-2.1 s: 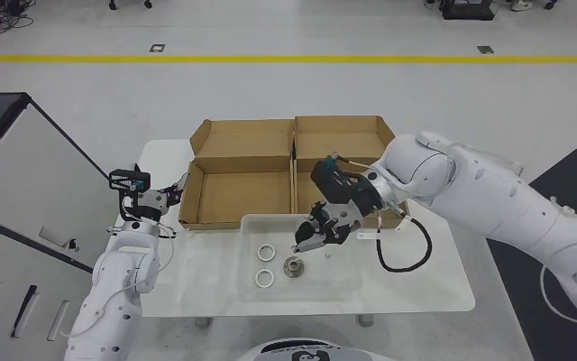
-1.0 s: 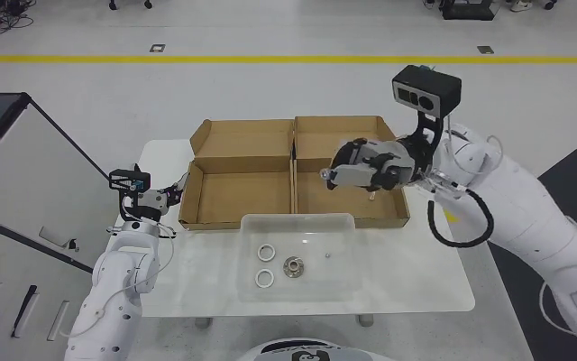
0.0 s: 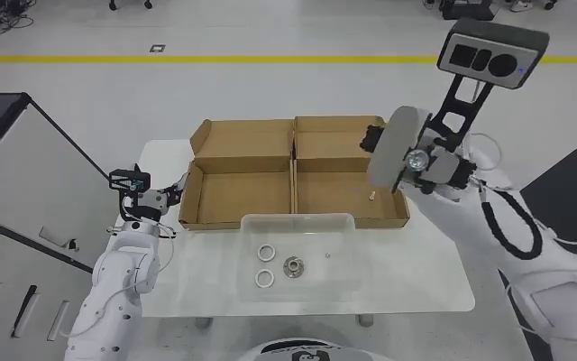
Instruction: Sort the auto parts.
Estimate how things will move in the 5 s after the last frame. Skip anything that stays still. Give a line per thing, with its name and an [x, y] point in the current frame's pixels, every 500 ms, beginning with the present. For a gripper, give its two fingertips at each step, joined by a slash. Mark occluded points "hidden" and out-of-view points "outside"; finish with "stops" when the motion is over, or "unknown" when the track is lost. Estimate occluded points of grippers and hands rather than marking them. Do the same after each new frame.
small silver bolt: [417, 161] [448, 157] [375, 154] [379, 142] [382, 121] [423, 116] [474, 116] [434, 111] [396, 116] [367, 122] hidden
robot's right gripper: [398, 157]/[396, 157] [427, 154]/[425, 153] [333, 156]/[331, 156] [459, 129]/[456, 128] [400, 109]/[398, 109] [363, 128]/[362, 127] [449, 118]/[446, 117] [446, 117]/[444, 116] [388, 117]/[387, 117] [375, 114]/[375, 114] [346, 136]/[347, 135]

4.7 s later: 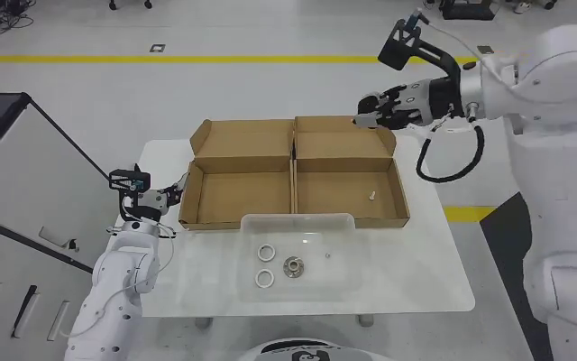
robot's right gripper: [356, 120]/[356, 119] [346, 146]/[346, 145] [351, 166]/[351, 166] [358, 180]/[358, 179] [359, 189]/[359, 189] [356, 198]/[357, 198] [354, 201]/[356, 197] [338, 197]/[364, 166] [337, 194]/[361, 154] [333, 231]/[348, 180] [337, 253]/[345, 199]

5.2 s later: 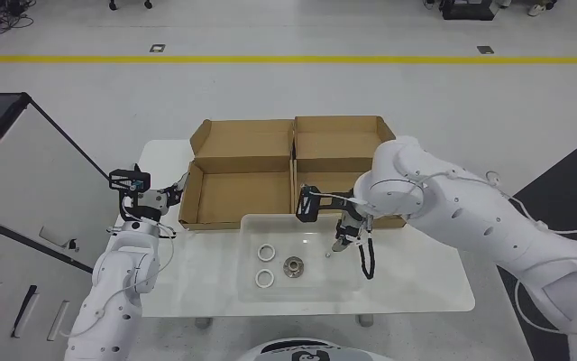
robot's right gripper: [336, 255]/[344, 200] [335, 260]/[341, 205] [332, 276]/[334, 221] [331, 275]/[332, 233] [331, 270]/[332, 243] [327, 266]/[329, 240] [326, 261]/[329, 239] [327, 261]/[330, 242] [328, 260]/[330, 248] [329, 259]/[330, 250] [328, 254]/[328, 254]

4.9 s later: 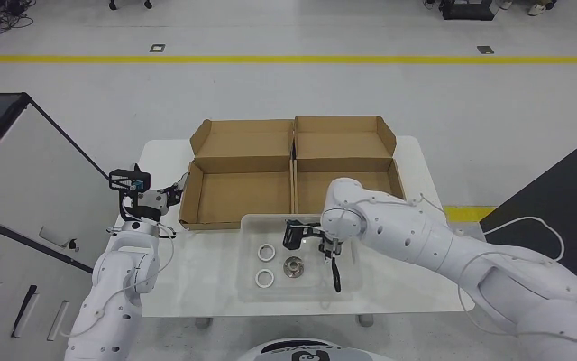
small silver bolt: hidden hidden hidden [312, 245] [320, 231] [330, 214] [340, 198] [378, 189] [415, 201] [455, 190] [471, 174]
robot's right gripper: [329, 255]/[330, 254] [319, 253]/[319, 253] [314, 250]/[314, 249] [310, 243]/[310, 242] [309, 243]/[309, 243] [308, 229]/[308, 228] [335, 196]/[334, 196] [365, 188]/[364, 188] [384, 192]/[382, 192] [509, 176]/[506, 175] [371, 188]/[369, 188]

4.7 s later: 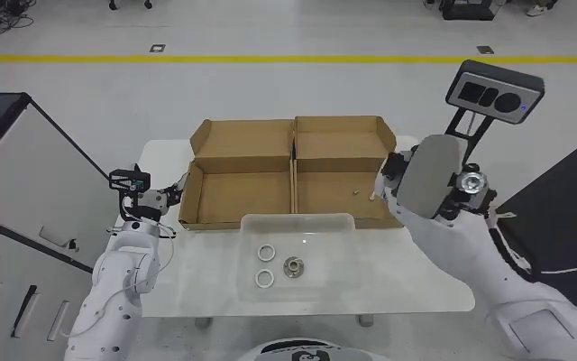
small silver bolt: [472, 182] [471, 168] [470, 154] [442, 170] [437, 182] [436, 184] [397, 175] [338, 161] hidden hidden hidden
robot's right gripper: [448, 182]/[446, 182] [371, 183]/[370, 182] [469, 153]/[466, 153] [351, 193]/[350, 192] [411, 183]/[409, 182] [416, 184]/[414, 184] [361, 182]/[360, 182] [345, 165]/[345, 165] [339, 150]/[339, 149] [346, 156]/[347, 155] [361, 166]/[362, 166]

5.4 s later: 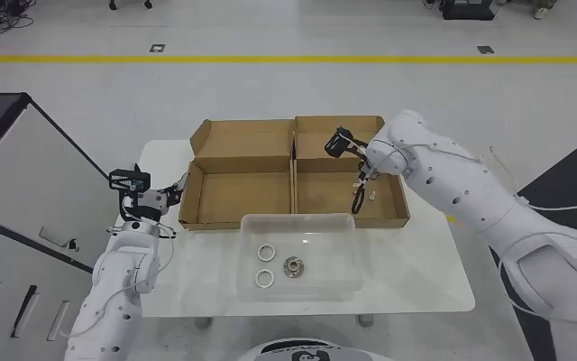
robot's right gripper: [366, 174]/[367, 174] [357, 193]/[357, 192] [356, 192]/[356, 192] [354, 190]/[354, 190] [353, 191]/[354, 191] [354, 194]/[356, 192] [344, 192]/[359, 181] [329, 196]/[354, 165] [350, 208]/[363, 171] [382, 224]/[374, 178] [405, 224]/[387, 176]

